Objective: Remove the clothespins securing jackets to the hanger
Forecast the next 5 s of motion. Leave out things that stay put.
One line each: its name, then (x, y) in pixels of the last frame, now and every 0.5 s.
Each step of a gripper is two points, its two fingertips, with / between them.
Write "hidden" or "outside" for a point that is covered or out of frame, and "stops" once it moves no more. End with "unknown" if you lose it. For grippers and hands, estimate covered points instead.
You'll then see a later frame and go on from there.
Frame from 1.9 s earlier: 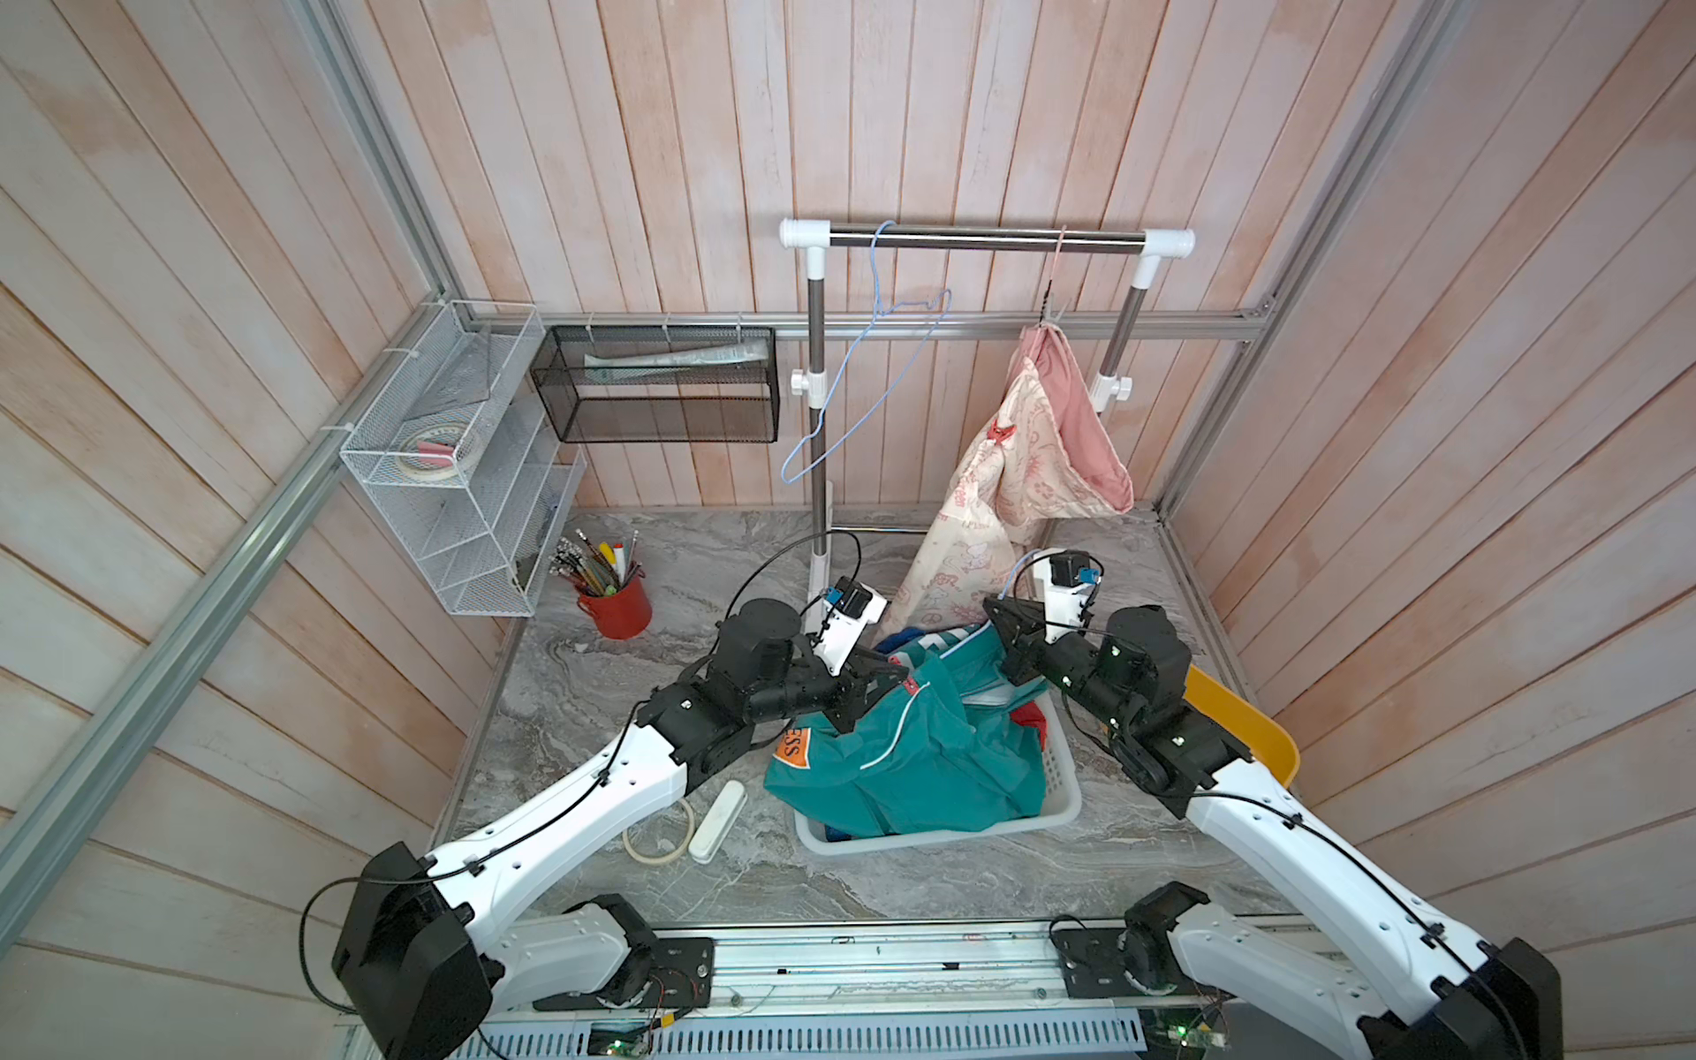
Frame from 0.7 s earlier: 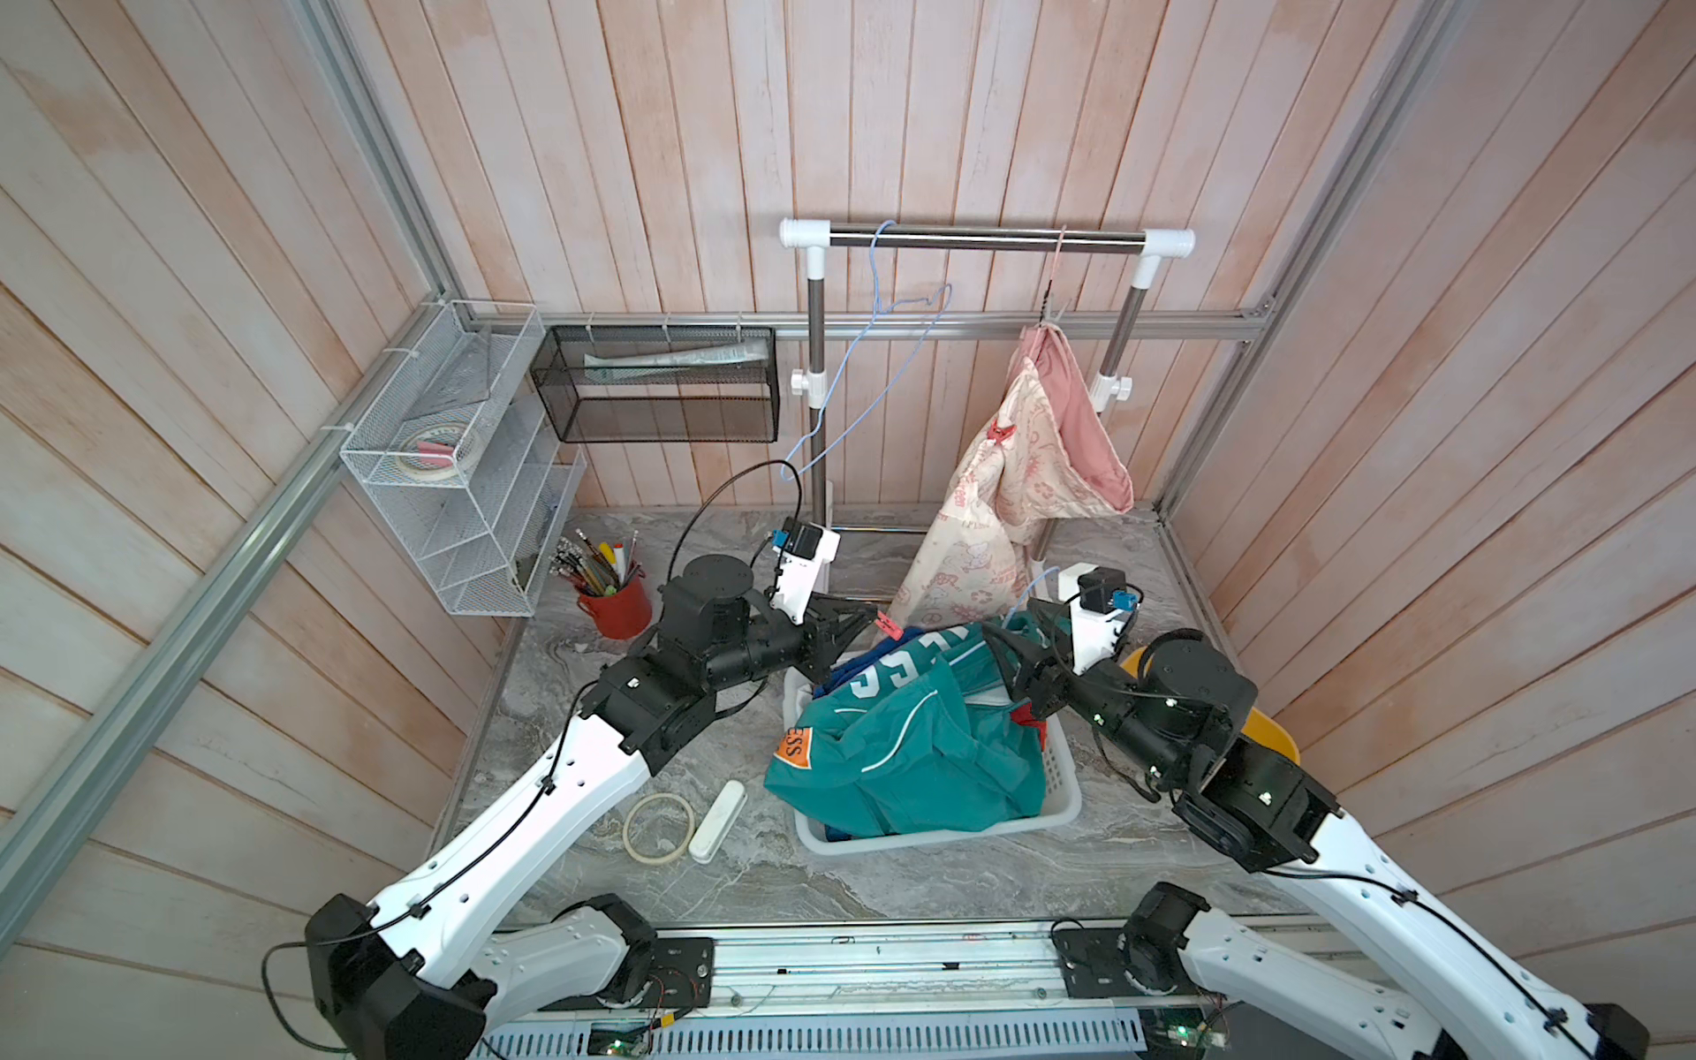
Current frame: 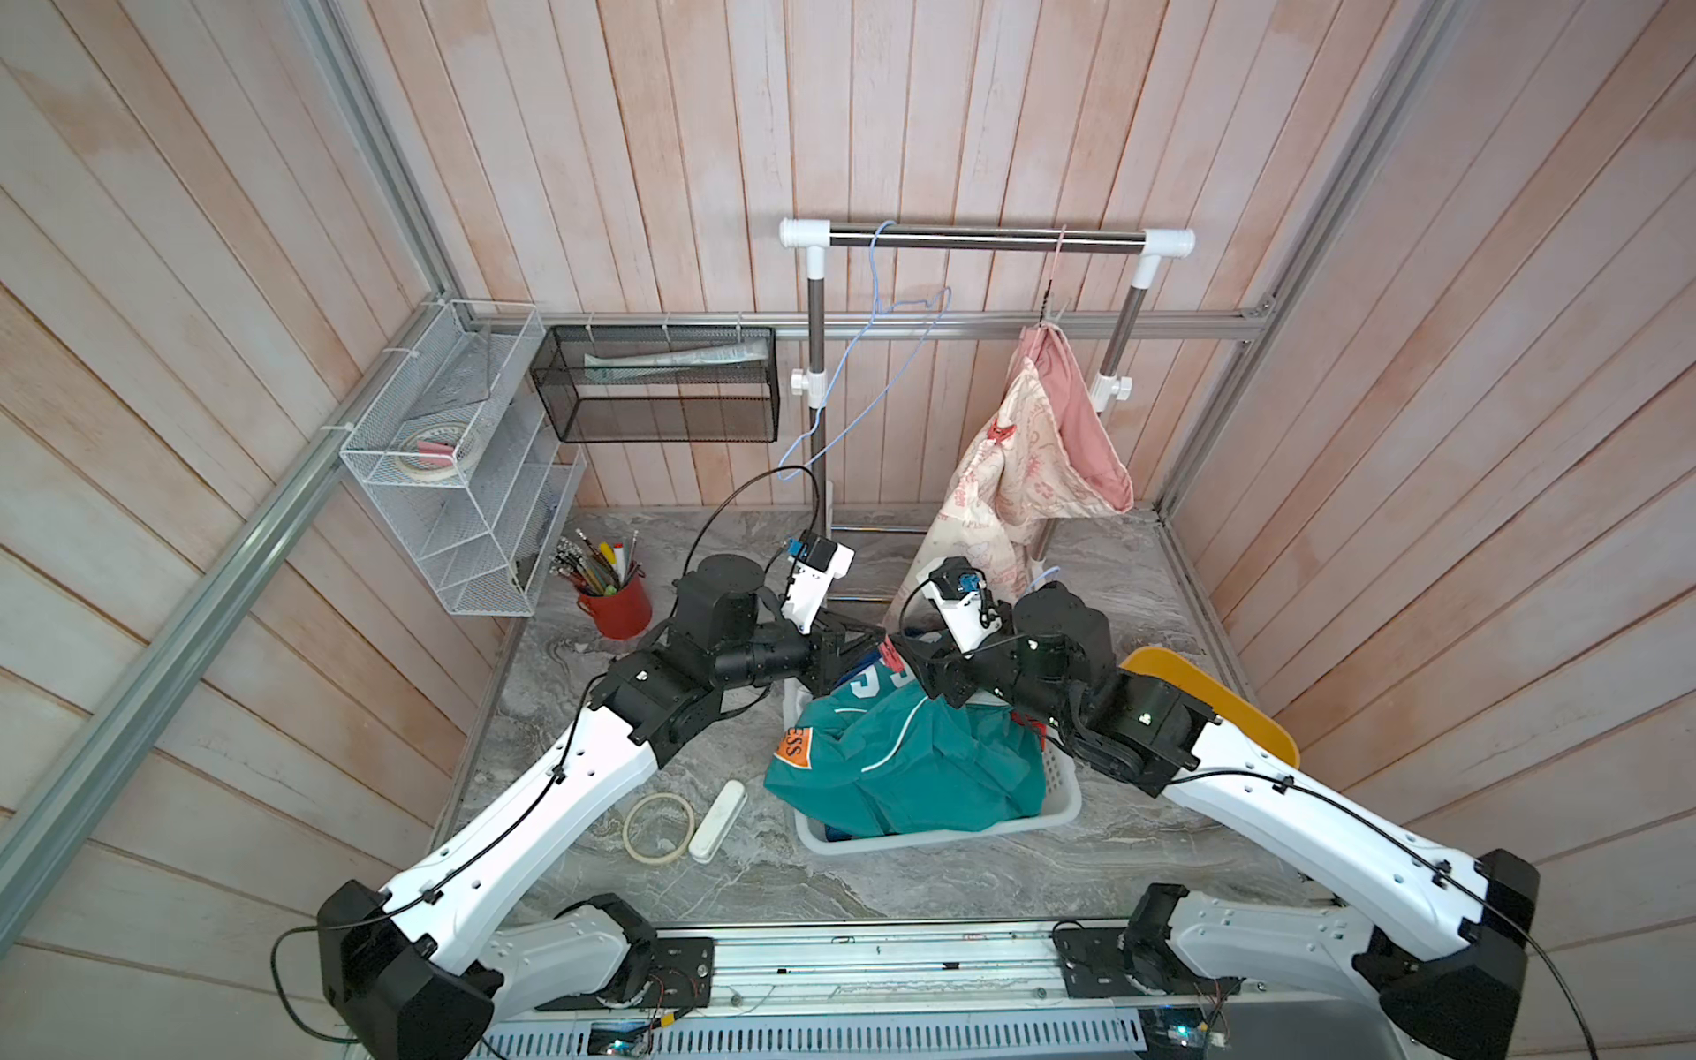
small red clothespin: (890, 655) (882, 649) (889, 638) (923, 609) (957, 580) (1044, 636) (1131, 691) (1168, 714) hidden hidden hidden
robot's left gripper: (880, 633)/(883, 635) (870, 624)/(873, 625) (876, 627)/(879, 628) (877, 626)/(880, 628) (839, 608)/(881, 641) (882, 664)/(924, 707) (895, 696)/(913, 716) stops
robot's right gripper: (889, 639)/(928, 602) (885, 648)/(922, 607) (867, 651)/(889, 623) (869, 641)/(876, 632) (943, 590)/(951, 583) (1199, 576)/(1209, 581) (1187, 688)/(1192, 696) (1190, 694)/(1201, 712) (1119, 617)/(1146, 632) (992, 619)/(1023, 605) (977, 601)/(994, 594)

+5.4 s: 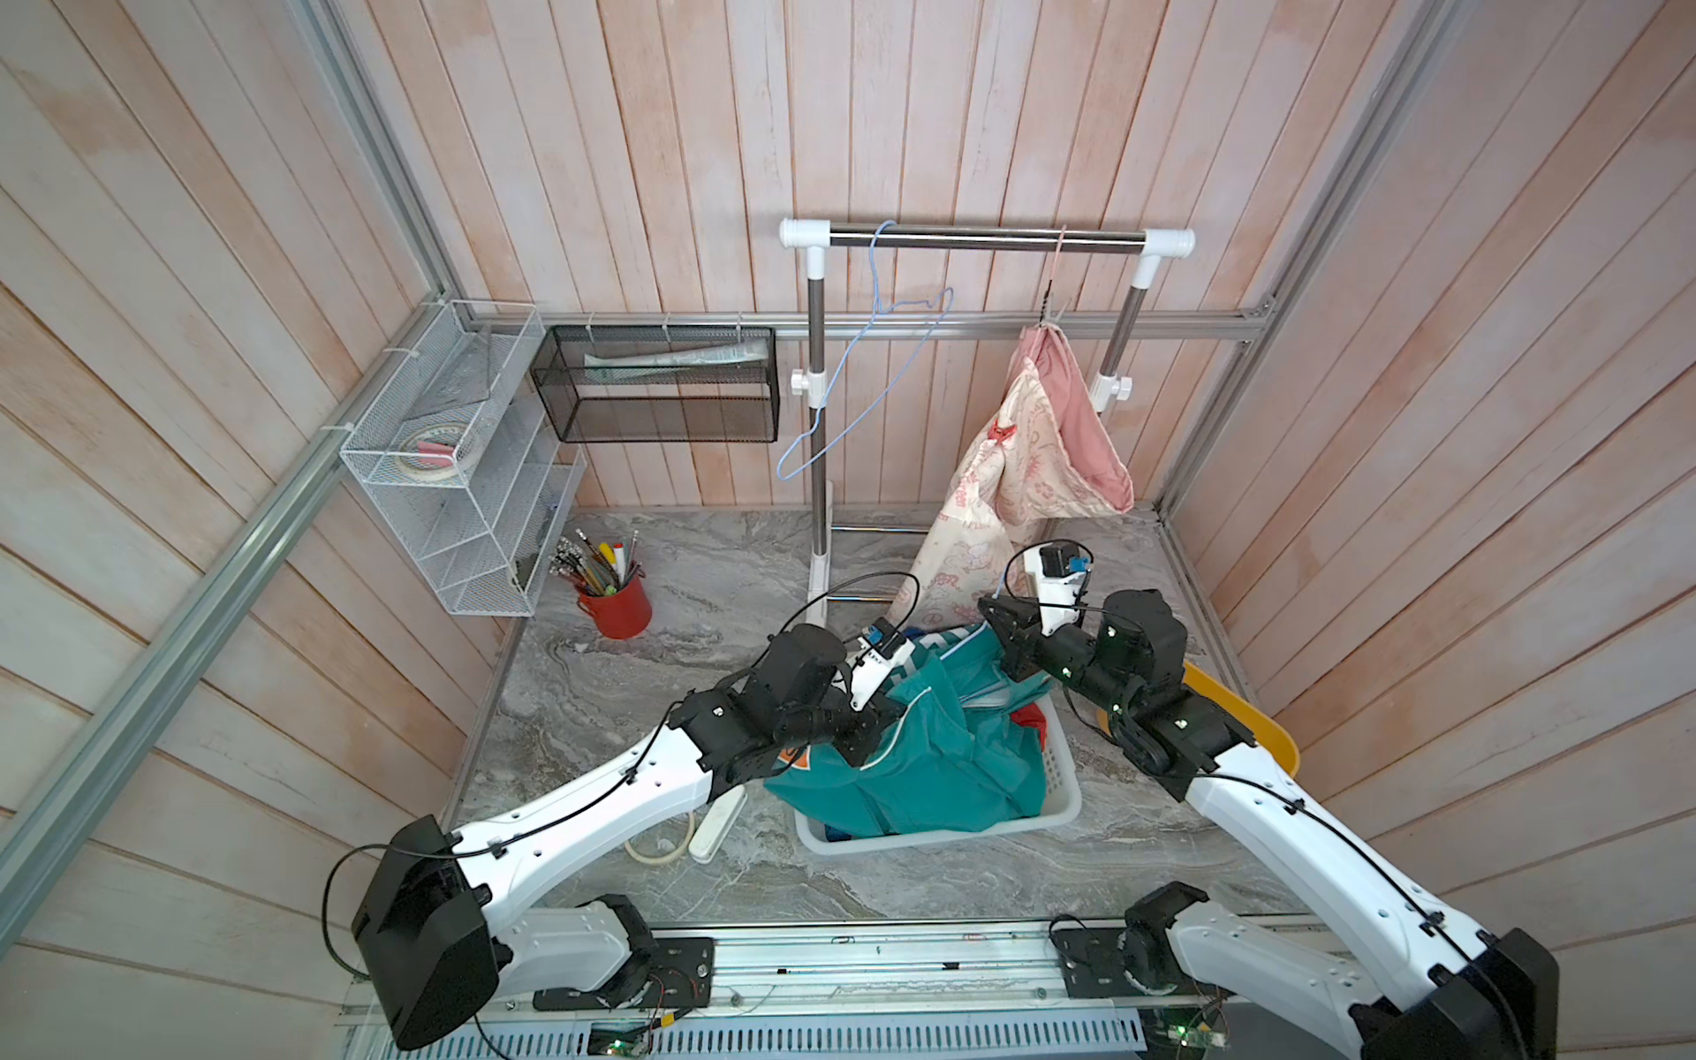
light blue wire hanger: (970, 652) (986, 636) (1002, 625) (1008, 625) (1018, 623) (1022, 622) (1011, 628) (997, 634) (985, 642) stops
robot's left gripper: (897, 703)/(905, 712) (825, 673)/(868, 718) (831, 708)/(836, 713) (801, 699)/(803, 699) (763, 690)/(765, 690) (761, 690)/(762, 691) (846, 695)/(852, 697) (822, 676)/(879, 721) (866, 689)/(915, 749) (923, 683)/(952, 715) (915, 689)/(917, 691)
robot's right gripper: (980, 601)/(983, 599) (1018, 556)/(1022, 555) (1027, 553)/(1030, 552) (1027, 555)/(1030, 554) (1051, 557)/(1054, 557) (1069, 564)/(1071, 565) (1051, 565)/(1054, 565) (1036, 565)/(1039, 566) (1024, 564)/(1027, 564) (1022, 564)/(1025, 564) (1005, 565)/(1037, 568)

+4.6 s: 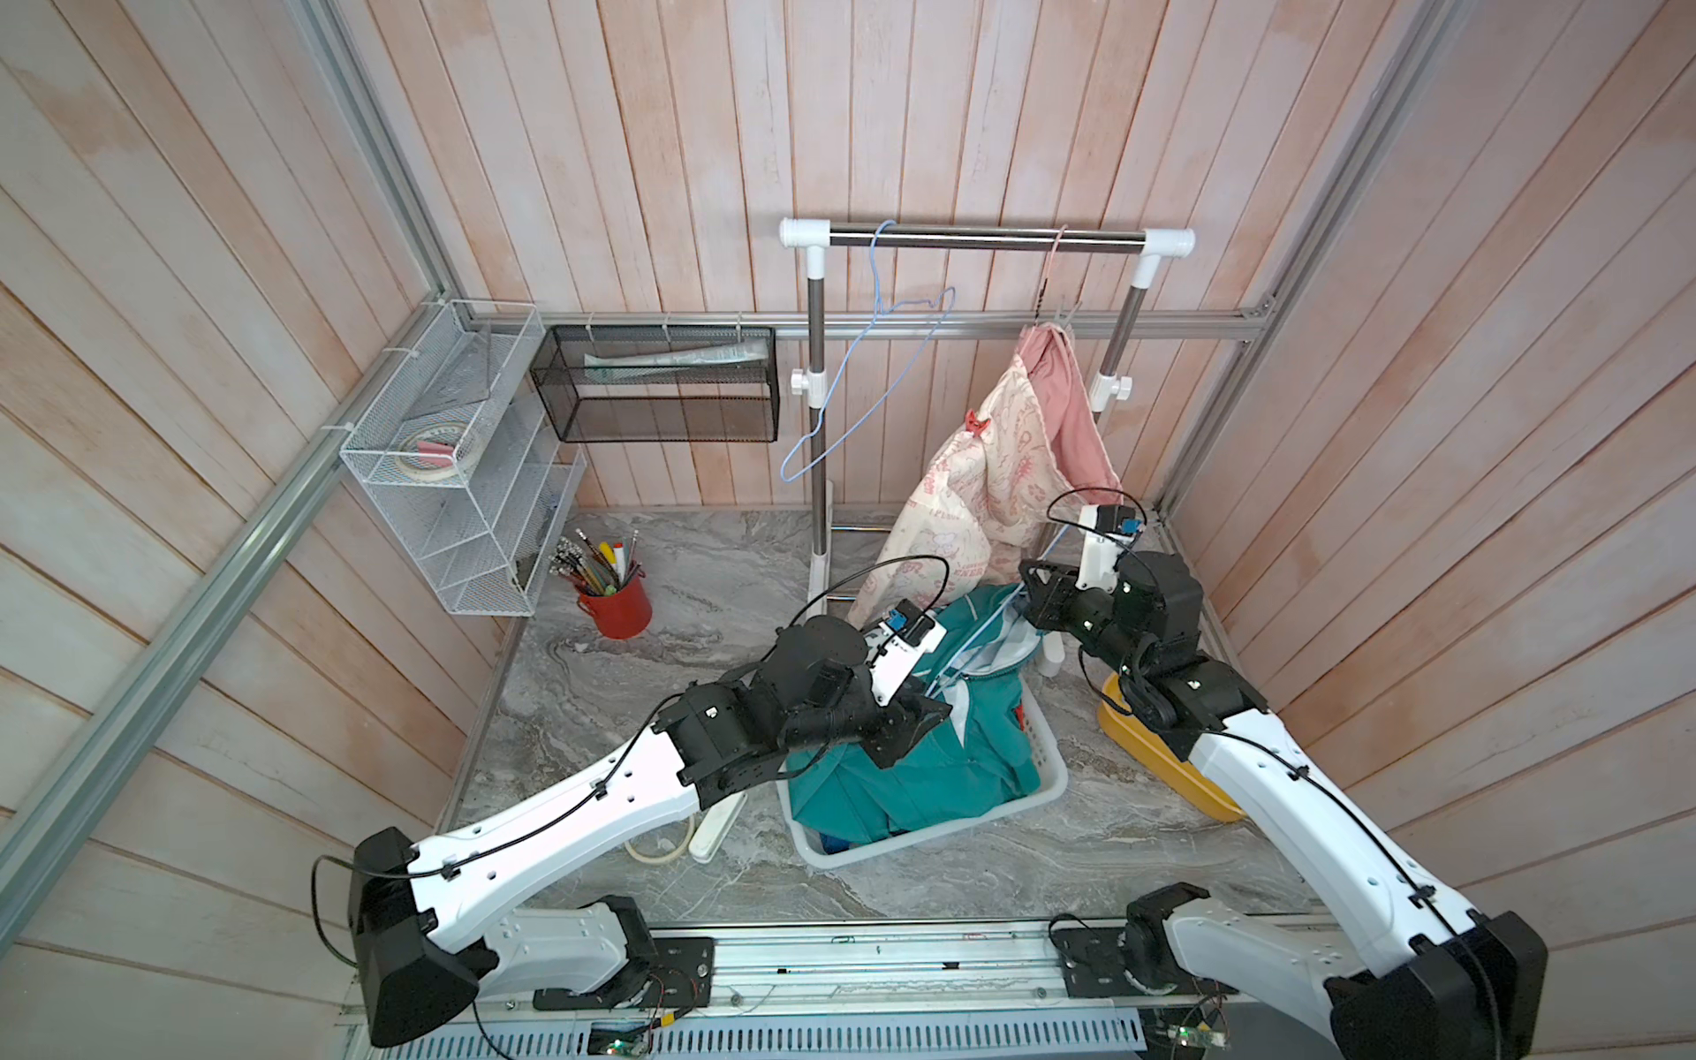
light blue wire hanger: (978, 641) (975, 639) (937, 578) (877, 498) (837, 429) (864, 355) (898, 317) (898, 341) (896, 364) (901, 371) (909, 371)
robot's left gripper: (925, 688)/(948, 712) (908, 689)/(910, 691) (849, 686)/(850, 687) (762, 643)/(763, 645) (722, 569)/(724, 570) (775, 456)/(777, 457) (826, 415)/(828, 416) (832, 412)/(834, 413) (830, 457)/(838, 459) (773, 525)/(840, 549) (753, 616)/(816, 642)
robot's right gripper: (1022, 564)/(1025, 564) (1007, 562)/(1052, 566) (1119, 492)/(1185, 509) (1108, 524)/(1171, 553) (1075, 549)/(1133, 576) (1063, 556)/(1120, 581) (1069, 561)/(1124, 588) (1067, 566)/(1121, 593) (1061, 577)/(1114, 605) (1012, 603)/(1026, 609) (904, 624)/(906, 624)

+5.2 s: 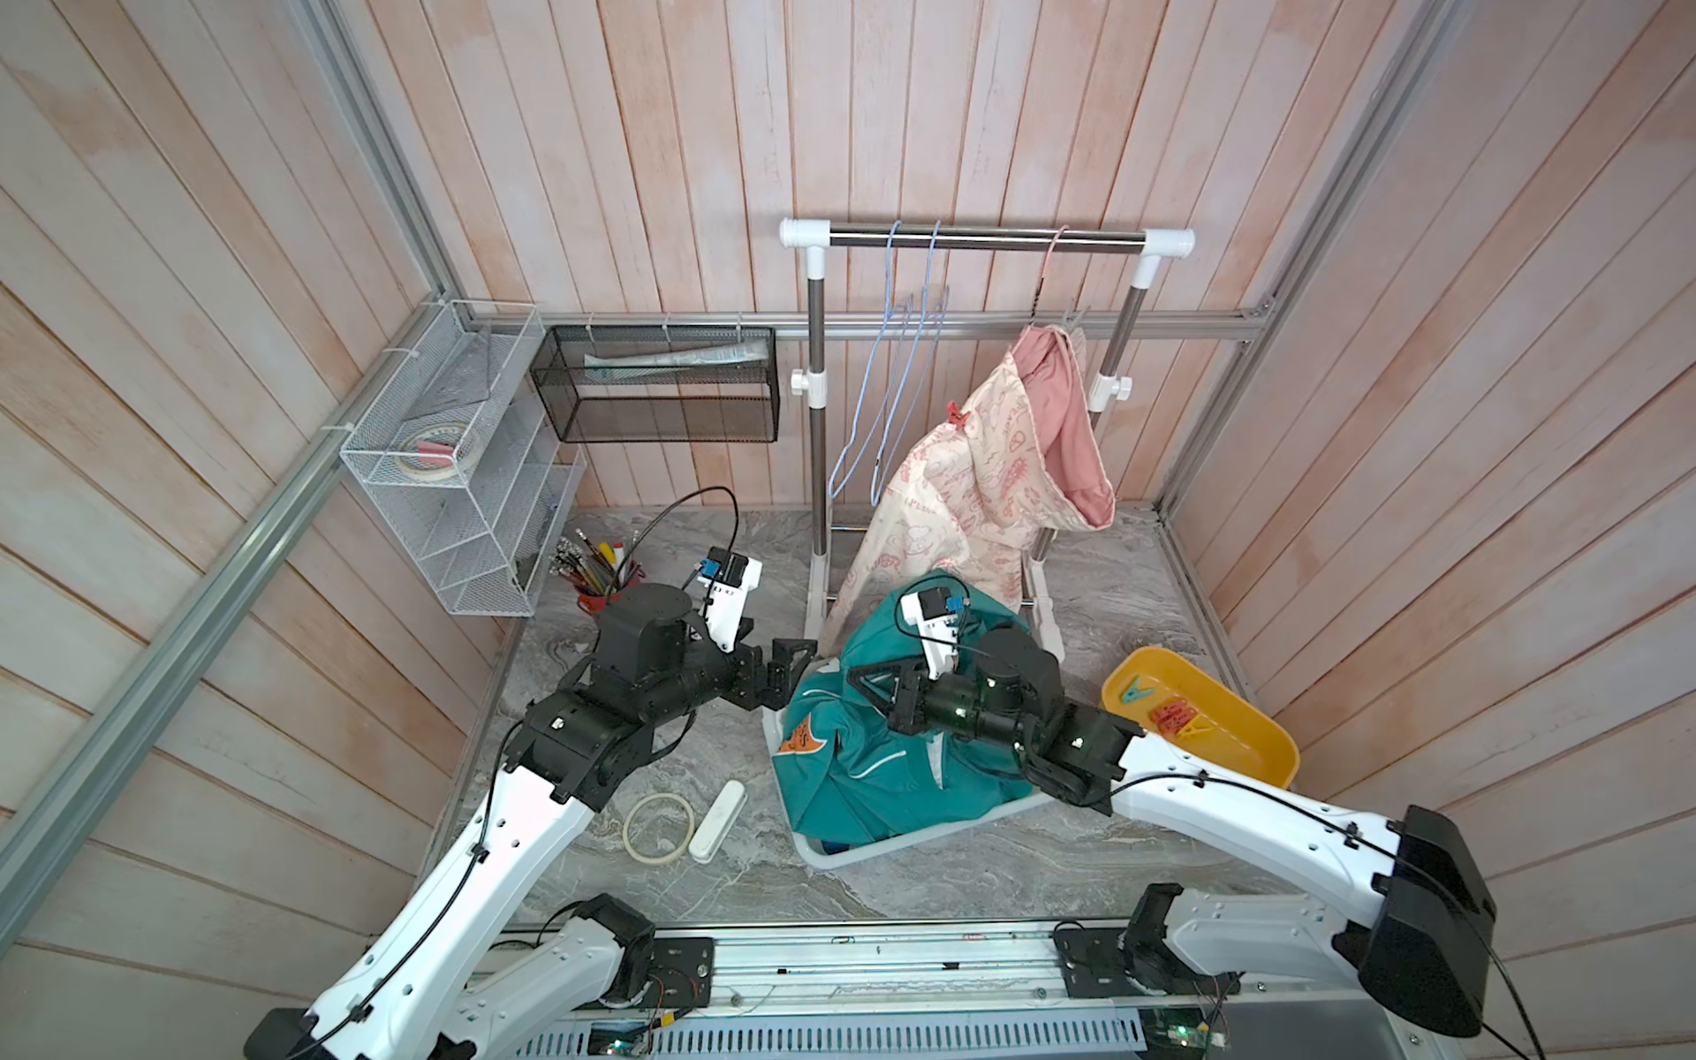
teal jacket: (904, 723) (905, 725) (910, 725) (912, 730) (919, 740) (935, 747) stops
white laundry basket: (914, 745) (914, 745) (914, 745) (914, 745) (923, 746) (938, 751) stops
robot's left gripper: (755, 624)/(814, 648) (786, 644)/(827, 661) (849, 700)/(878, 718) (833, 724)/(865, 740) (833, 717)/(867, 732) (867, 714)/(902, 731) (831, 660)/(887, 686) (807, 627)/(867, 656) (818, 595)/(879, 625) (850, 525)/(912, 558) (900, 434)/(959, 468)
robot's right gripper: (851, 674)/(853, 674) (859, 718)/(885, 719) (937, 596)/(975, 599) (951, 625)/(984, 629) (942, 692)/(961, 699) (984, 698)/(1005, 719) (1032, 669)/(1067, 698) (969, 638)/(1005, 650) (949, 691)/(980, 703) (970, 634)/(1021, 650) (1002, 620)/(1061, 637)

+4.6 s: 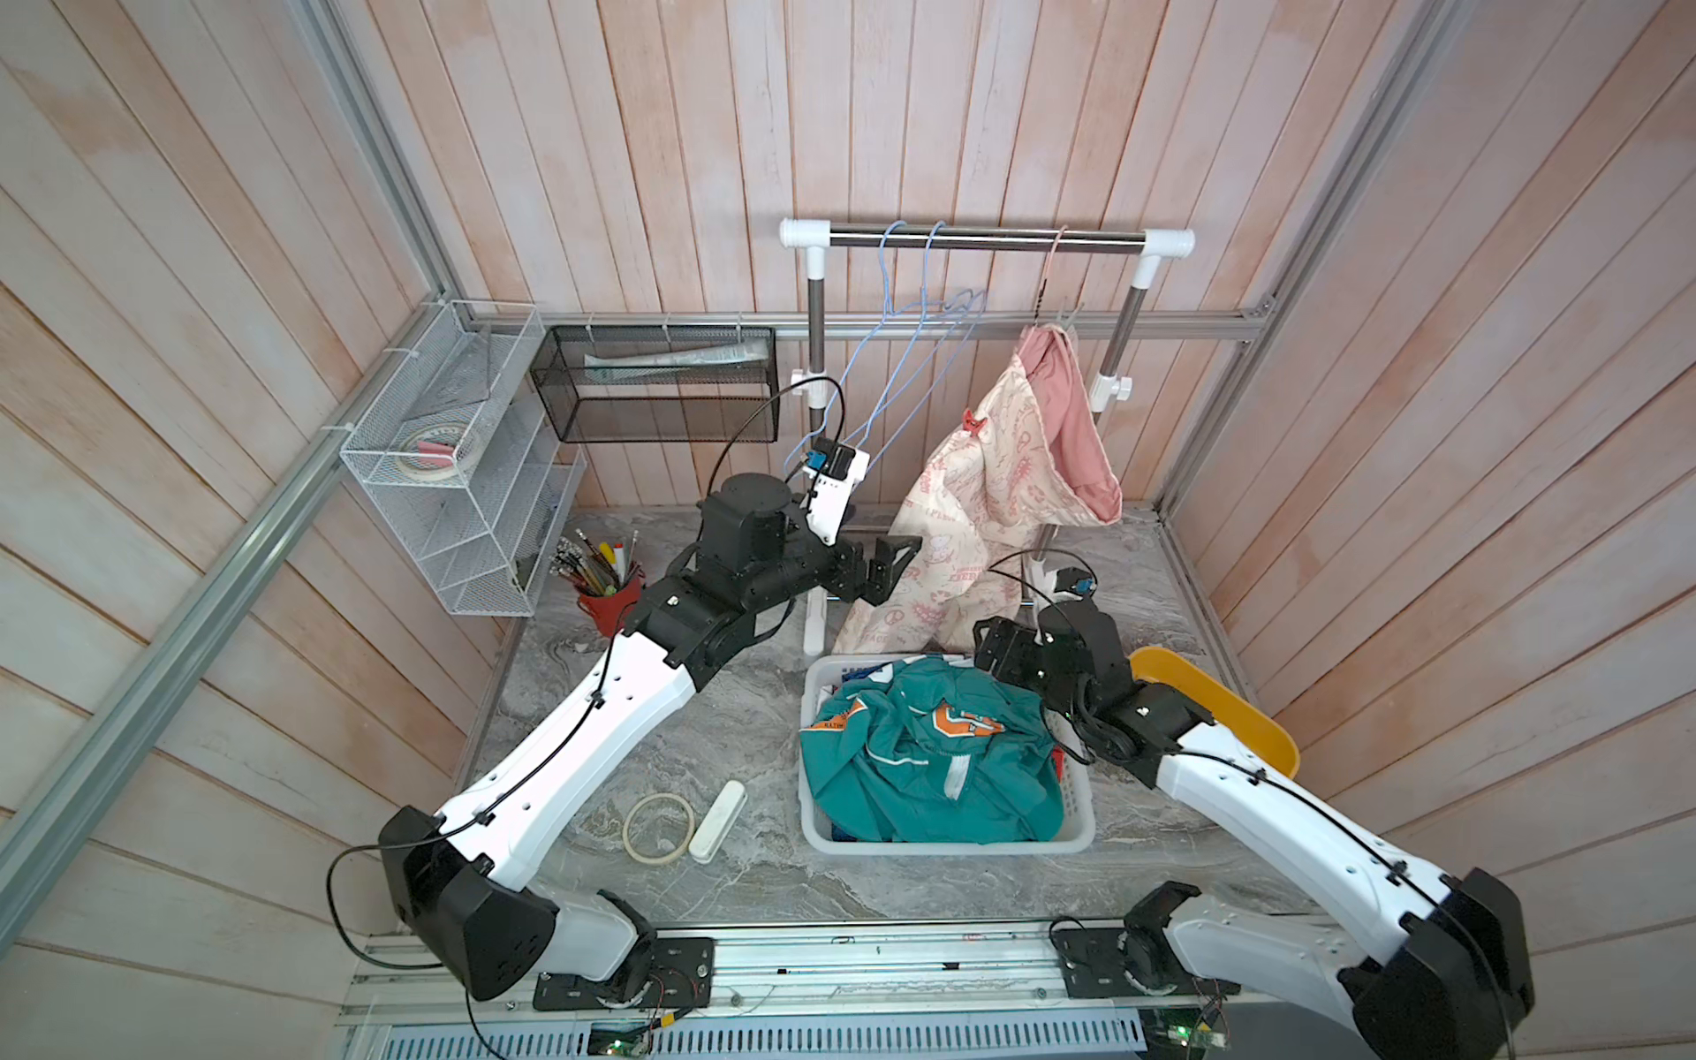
pink patterned jacket: (988, 498) (988, 498) (983, 498) (970, 490) (951, 492) (932, 498) (945, 524) (1004, 532) (1115, 545) (1214, 549) (1126, 593)
pink wire hanger: (1023, 360) (1023, 360) (1020, 360) (1007, 347) (985, 351) (967, 345) (984, 340) (1046, 318) (1189, 313) (1300, 313) (1139, 402)
red clothespin: (970, 421) (970, 421) (962, 419) (951, 403) (915, 413) (868, 424) (835, 448) (849, 436) (959, 409) (1073, 392) (982, 462)
grey clothespin: (1065, 315) (1065, 315) (1068, 315) (1049, 307) (1039, 313) (1046, 306) (1103, 300) (1209, 282) (1374, 299) (1497, 296) (1281, 370)
robot's left gripper: (856, 510)/(918, 543) (907, 433)/(963, 466) (943, 451)/(954, 458) (937, 433)/(939, 434) (914, 409)/(916, 411) (864, 475)/(866, 476) (828, 501)/(830, 503) (846, 494)/(847, 497) (939, 470)/(940, 472) (1065, 447)/(1066, 449) (982, 507)/(982, 507)
robot's right gripper: (977, 626)/(1030, 643) (1006, 619)/(1064, 636) (1033, 611)/(1091, 632) (1037, 616)/(1094, 636) (1063, 579)/(1118, 605) (1141, 540)/(1181, 582) (1135, 480)/(1171, 516) (1116, 501)/(1149, 530) (1113, 531)/(1138, 553) (1251, 534)/(1277, 576) (1211, 547)/(1236, 582)

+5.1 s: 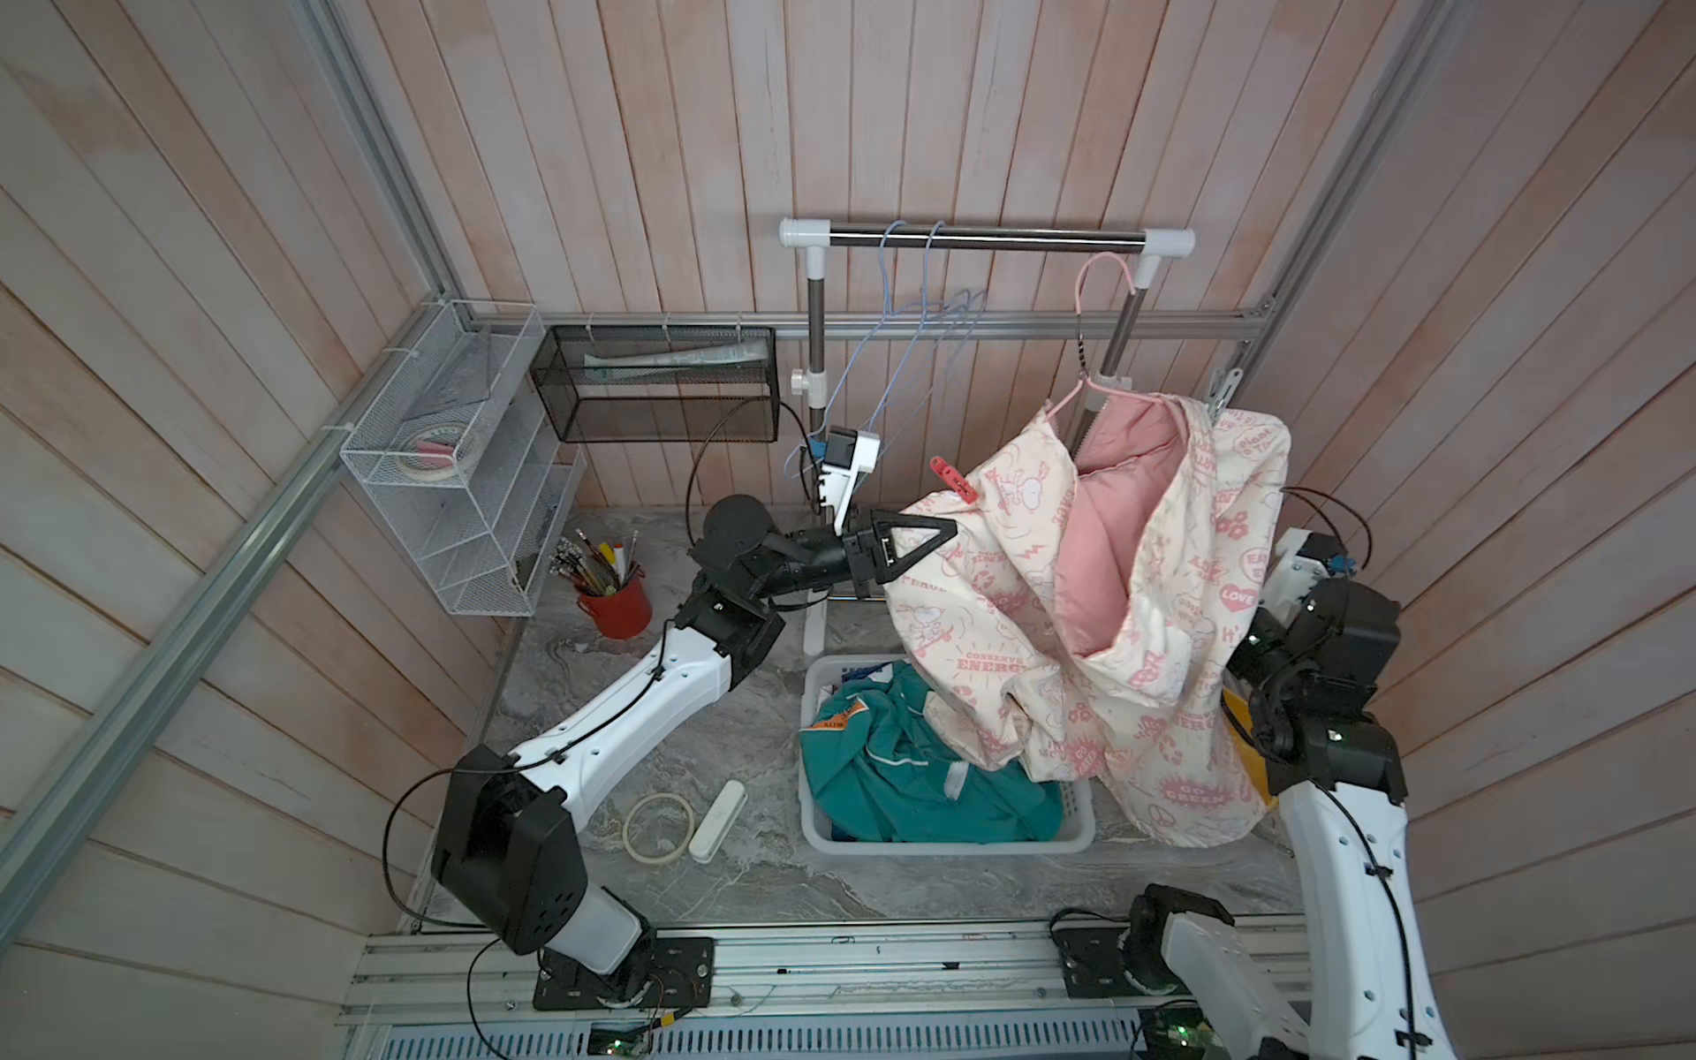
pink patterned jacket: (1100, 604) (970, 609) (914, 652) (926, 694) (941, 691) (940, 690) (935, 693) (924, 700) (922, 705) (936, 715) (949, 713)
pink wire hanger: (1094, 424) (962, 461) (920, 511) (948, 574) (962, 579) (949, 573) (933, 569) (949, 582) (966, 604) (980, 624) (980, 631)
red clothespin: (954, 480) (827, 543) (803, 580) (842, 634) (856, 648) (842, 642) (833, 635) (854, 632) (883, 643) (907, 674) (909, 678)
grey clothespin: (1222, 390) (1094, 405) (1015, 469) (1034, 543) (1054, 542) (1032, 532) (999, 524) (1021, 549) (1028, 575) (1040, 596) (1044, 604)
robot's left gripper: (955, 524)/(955, 525) (833, 587)/(833, 588) (805, 621)/(806, 622) (845, 678)/(845, 679) (853, 680)/(854, 682) (836, 671)/(837, 672) (825, 667)/(826, 669) (844, 658)/(845, 660) (867, 668)/(868, 669) (890, 704)/(891, 706) (890, 715)/(891, 716)
robot's right gripper: (1169, 550)/(1195, 582) (1000, 560)/(1026, 580) (906, 602)/(931, 620) (925, 652)/(955, 673) (972, 652)/(1016, 676) (1027, 656)/(1080, 681) (1049, 632)/(1099, 650) (941, 711)/(966, 710) (908, 704)/(927, 706) (926, 697)/(955, 708) (1051, 647)/(1078, 674)

